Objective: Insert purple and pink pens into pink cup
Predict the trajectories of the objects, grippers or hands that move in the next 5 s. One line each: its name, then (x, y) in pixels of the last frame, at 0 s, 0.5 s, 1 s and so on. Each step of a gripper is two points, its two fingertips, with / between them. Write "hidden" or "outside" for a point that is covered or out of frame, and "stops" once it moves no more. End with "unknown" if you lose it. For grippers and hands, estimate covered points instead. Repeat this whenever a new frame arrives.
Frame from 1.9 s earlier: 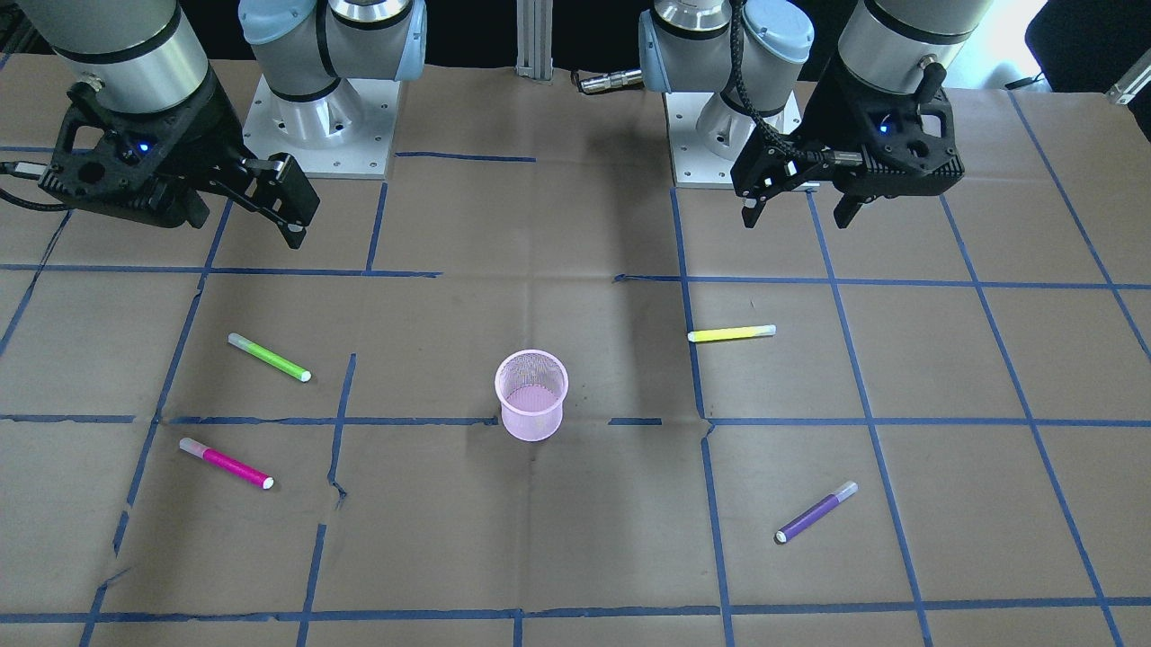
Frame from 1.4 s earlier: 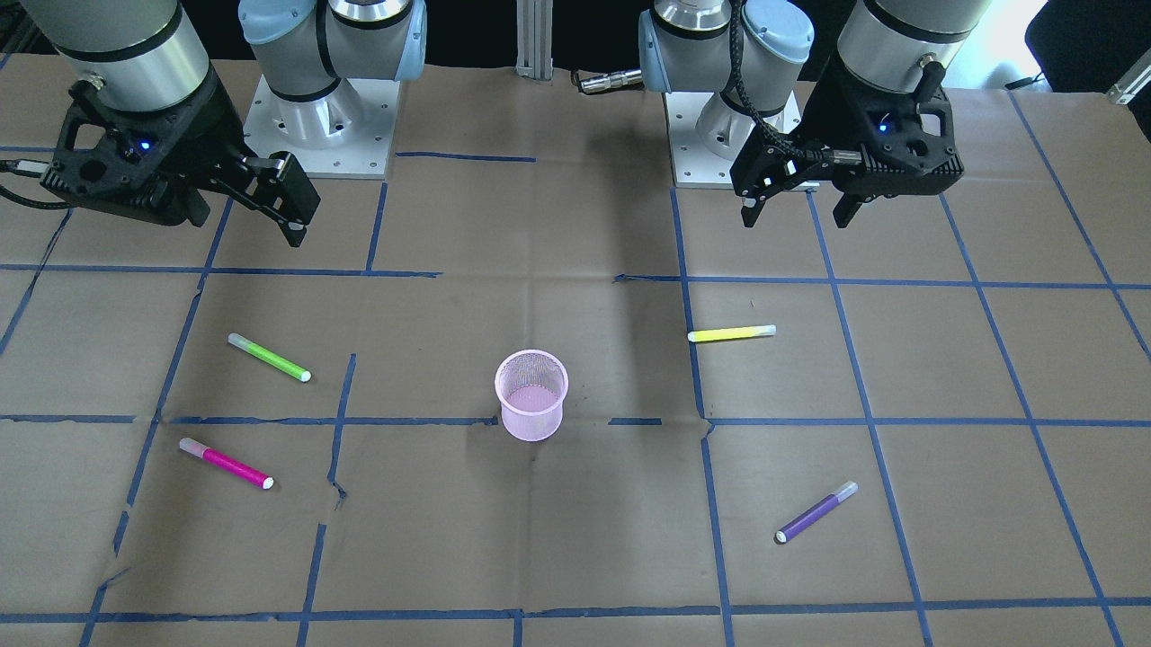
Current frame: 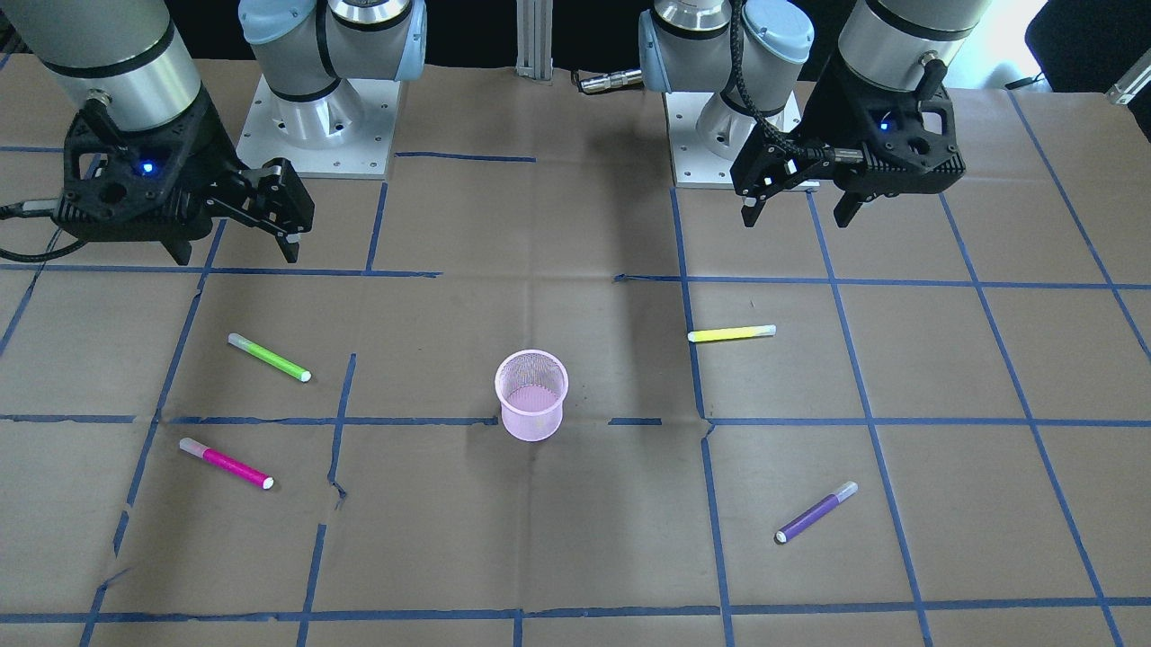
robot's left gripper: (834, 222)/(749, 222) (833, 224)/(749, 224) (832, 224)/(748, 223) (832, 223)/(748, 223) (833, 239)/(748, 225) (840, 310)/(768, 266) (843, 406)/(786, 349) (833, 471)/(783, 415) (829, 515)/(783, 459) (825, 547)/(780, 493) (816, 544)/(784, 506)
robot's right gripper: (287, 271)/(188, 278) (209, 306)/(107, 336) (143, 334)/(45, 392) (131, 338)/(48, 400) (202, 383)/(143, 446) (228, 402)/(177, 462) (245, 435)/(194, 492) (257, 443)/(206, 498) (254, 441)/(204, 496) (246, 448)/(206, 491) (231, 458)/(209, 481)

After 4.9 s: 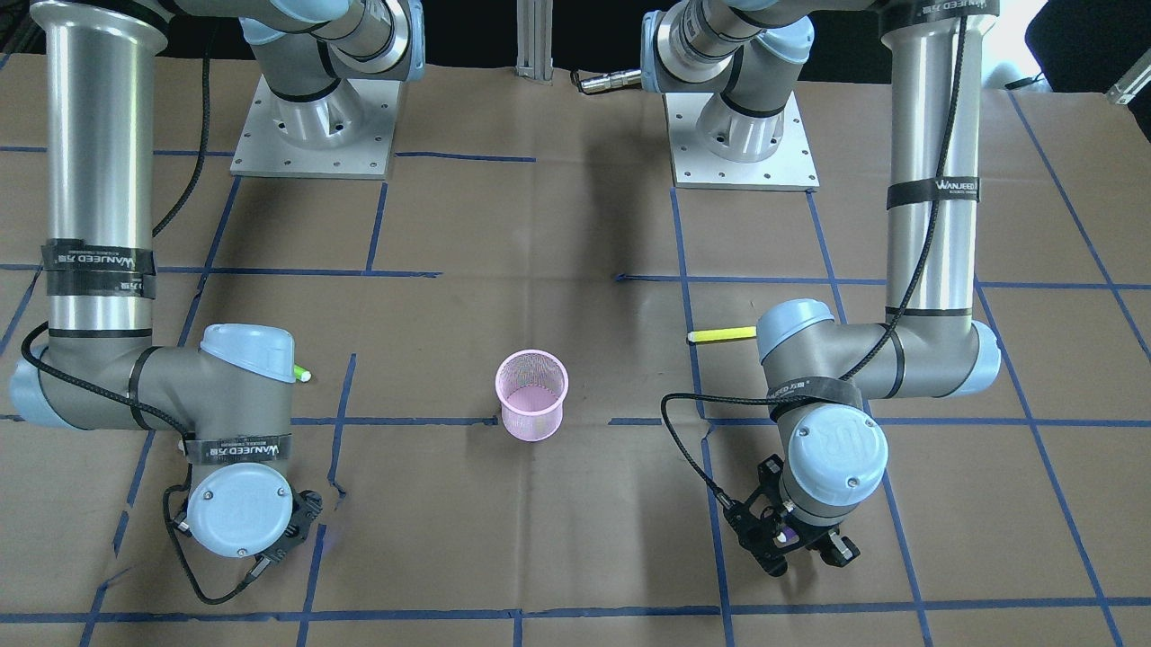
purple pen: (817, 512) (817, 512) (779, 477) (712, 414) (646, 365) (587, 359) (537, 359) (518, 380) (517, 386) stops
pink pen: (227, 464) (227, 464) hidden hidden hidden hidden (230, 373) (245, 332) (252, 312) (257, 298) (262, 283)
robot's left gripper: (817, 545)/(783, 505) (802, 533)/(791, 520) (751, 513)/(742, 501) (689, 435)/(681, 422) (630, 367)/(623, 355) (566, 362)/(559, 349) (509, 359)/(504, 346) (498, 387)/(493, 375) (504, 390)/(500, 378) (510, 401)/(499, 374) (527, 404)/(497, 342)
robot's right gripper: (234, 456)/(208, 483) (227, 462)/(214, 476) (225, 465)/(216, 476) (219, 468)/(210, 480) (180, 455)/(171, 469) (202, 413)/(193, 428) (242, 365)/(236, 381) (253, 324)/(248, 338) (267, 288)/(262, 302) stops

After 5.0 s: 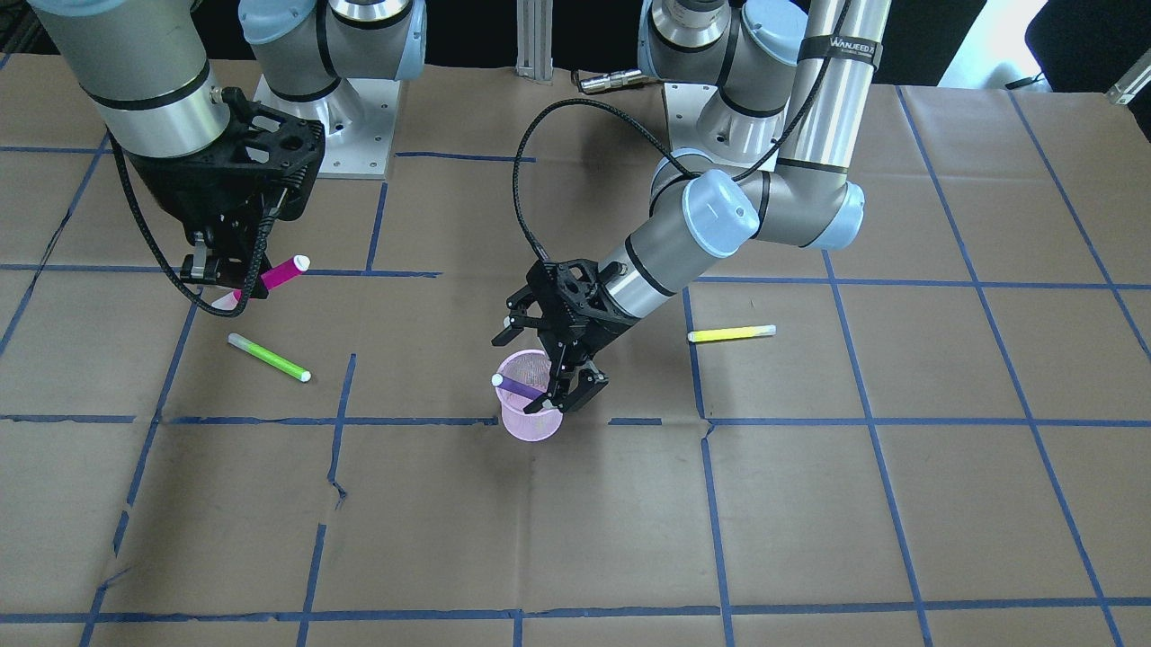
pink pen: (263, 282) (307, 293) (351, 305) (403, 317) (509, 338) (545, 353) (547, 365) (547, 375) (542, 382) (537, 389) (536, 390)
robot's left gripper: (528, 403)/(498, 340) (585, 360)/(543, 295) (693, 336)/(631, 290) (768, 320)/(693, 308) (787, 278)/(707, 274) (805, 267)/(718, 255) (820, 238)/(732, 231) (825, 223)/(737, 219) (826, 223)/(738, 218) (826, 230)/(738, 226) (827, 233)/(739, 228)
robot's right gripper: (267, 282)/(262, 295) (272, 282)/(267, 295) (313, 292)/(308, 305) (401, 318)/(397, 331) (521, 346)/(516, 359) (563, 339)/(559, 352) (559, 356)/(555, 367) (559, 361)/(554, 374) (572, 331)/(545, 385) (550, 296)/(499, 361) (397, 269)/(314, 305)

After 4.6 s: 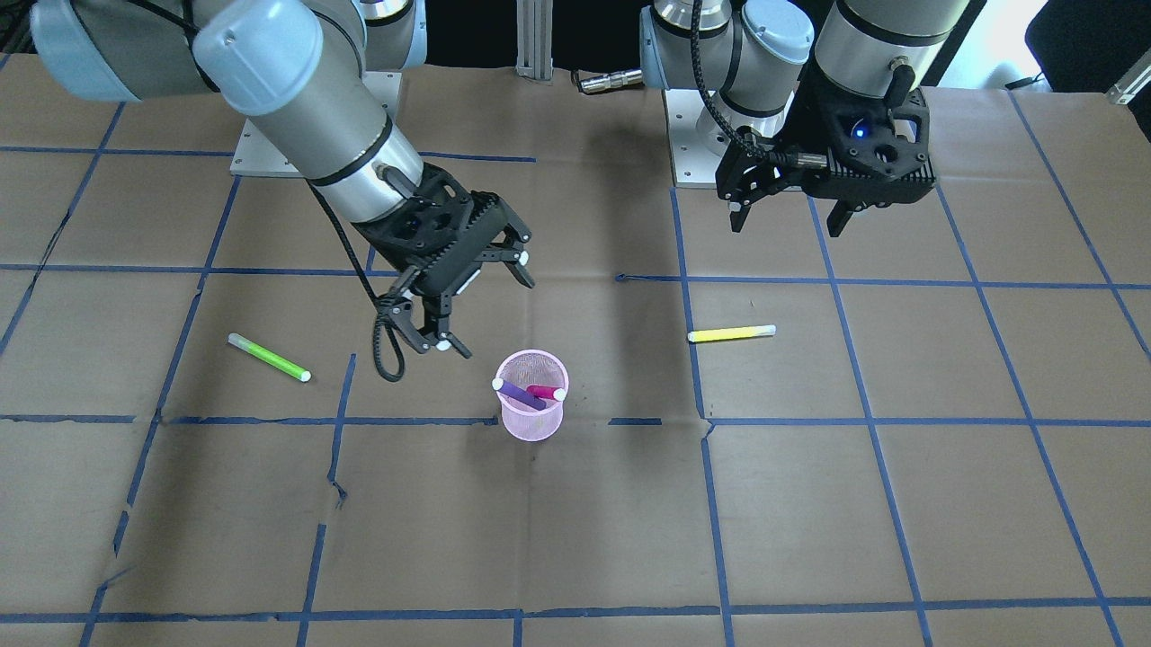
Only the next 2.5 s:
robot's right gripper: (527, 289)/(470, 352) (367, 263)/(282, 288) (312, 216)/(223, 209) (290, 197)/(198, 185) (288, 220)/(196, 208) (297, 220)/(204, 210)

